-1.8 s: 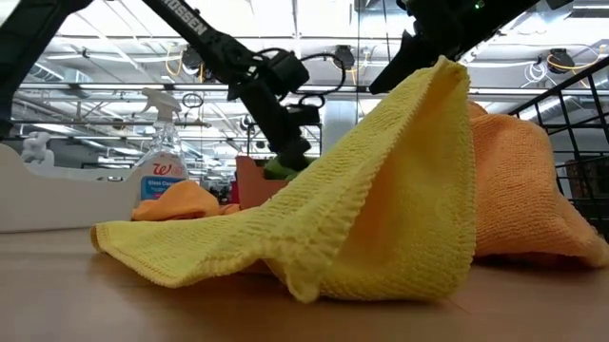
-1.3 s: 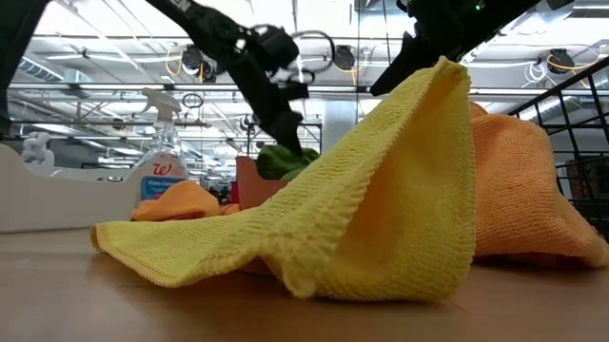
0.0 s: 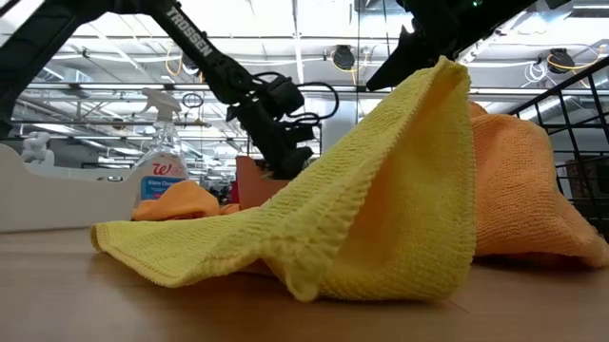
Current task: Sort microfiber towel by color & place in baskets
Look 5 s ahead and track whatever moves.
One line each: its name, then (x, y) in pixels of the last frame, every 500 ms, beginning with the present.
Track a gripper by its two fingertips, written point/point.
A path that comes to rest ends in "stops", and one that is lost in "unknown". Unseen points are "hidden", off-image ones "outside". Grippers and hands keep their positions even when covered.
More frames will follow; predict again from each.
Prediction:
robot's left gripper: (307, 192)/(307, 192) (305, 199)/(306, 199) (319, 152)/(320, 152) (290, 166)/(298, 165) (314, 151)/(321, 150) (315, 184)/(316, 183) (317, 193)/(319, 193) (296, 166)/(303, 165) (282, 123)/(285, 118) (292, 97)/(290, 84) (306, 122)/(301, 103)
robot's right gripper: (367, 88)/(367, 88) (367, 88)/(367, 88) (367, 88)/(367, 88) (367, 89)/(367, 89) (367, 88)/(367, 88) (367, 87)/(367, 87) (367, 88)/(367, 88) (367, 89)/(367, 89) (377, 93)/(377, 93) (384, 84)/(384, 84) (391, 66)/(391, 66)

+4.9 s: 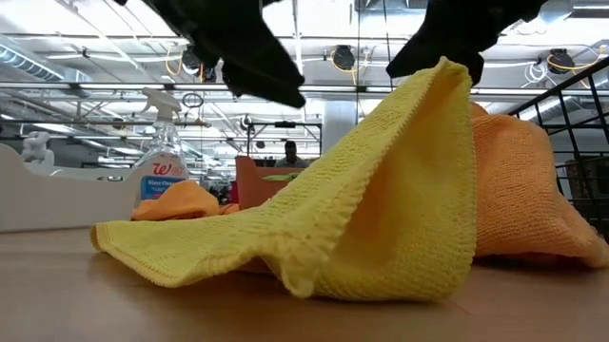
yellow towel: (338, 211) (338, 212) (340, 217) (332, 205) (306, 160) (301, 123) (306, 99) (304, 93) (305, 94) (309, 95) hidden
robot's left gripper: (301, 108)/(297, 88) (306, 169)/(297, 164) (302, 239)/(294, 251) (285, 237)/(285, 237) (281, 124)/(280, 124) (306, 57)/(306, 56) (305, 26)/(304, 25) (305, 25)/(305, 24) (309, 24)/(308, 22) outside (311, 2)/outside
robot's right gripper: (389, 71)/(389, 71) (399, 47)/(399, 47) (401, 19)/(401, 19) outside outside outside outside/(348, 1) outside/(345, 34) (302, 6)/(335, 56) (354, 27)/(355, 30) outside

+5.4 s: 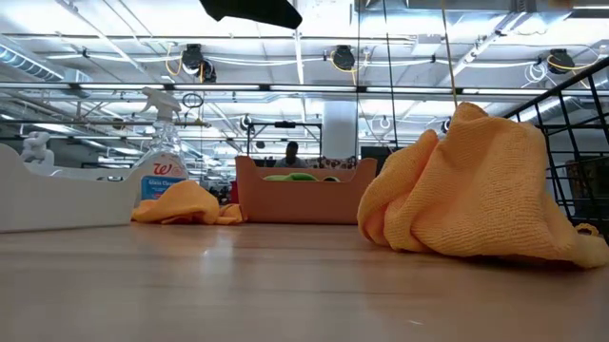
yellow towel: hidden (592, 28) (592, 84) (592, 132) (591, 150) (595, 162) (598, 164) (599, 168) (599, 178) (599, 188) (599, 196)

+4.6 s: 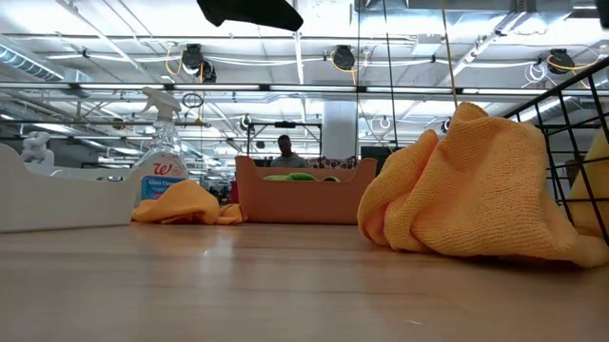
robot's left gripper: (301, 23)/outside (301, 23)/outside (301, 23)/outside (300, 23)/outside (300, 23)/outside (305, 44)/(309, 13) (331, 46)/(345, 30) (323, 85)/(333, 85) (296, 116)/(302, 125) stops
robot's right gripper: outside outside outside outside outside outside (561, 48)/(560, 48) (445, 106)/(445, 106) (432, 151)/(433, 149) (434, 187)/(429, 181) (448, 204)/(447, 203)

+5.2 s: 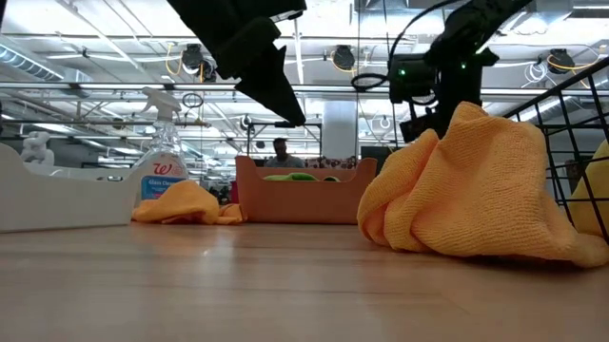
yellow towel: (599, 196) (599, 196) (599, 196) (599, 196) (599, 196) (599, 196) (599, 202) (599, 207) (599, 212) stops
yellow towel: hidden hidden hidden (552, 28) hidden hidden hidden (602, 119) (599, 152) (599, 147) (601, 164)
robot's left gripper: (296, 116)/(303, 123) (296, 115)/(305, 120) (306, 100)/(316, 100) (309, 95)/(319, 91) (312, 85)/(322, 77) (315, 80)/(326, 70) (315, 79)/(325, 68) stops
robot's right gripper: (451, 198)/(451, 198) (452, 106)/(452, 106) outside outside outside outside outside outside outside outside outside

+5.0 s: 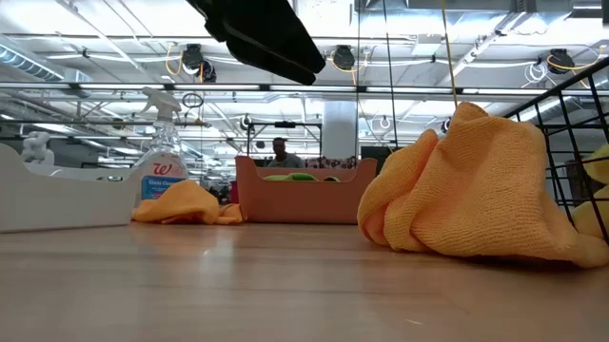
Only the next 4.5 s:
yellow towel: (601, 164) (602, 178) (602, 183) stops
orange towel: (474, 195) (474, 195) (474, 195) (471, 195) (448, 189) (379, 157) (291, 115) (233, 95) (226, 90) (193, 65)
robot's left gripper: (314, 79)/(322, 66) (337, 85)/(346, 72) (376, 129)/(391, 124) (399, 189)/(414, 193) (387, 191)/(388, 191) (339, 85)/(340, 85) outside outside outside outside
robot's right gripper: outside outside outside outside outside outside outside outside outside (337, 59)/(339, 60)

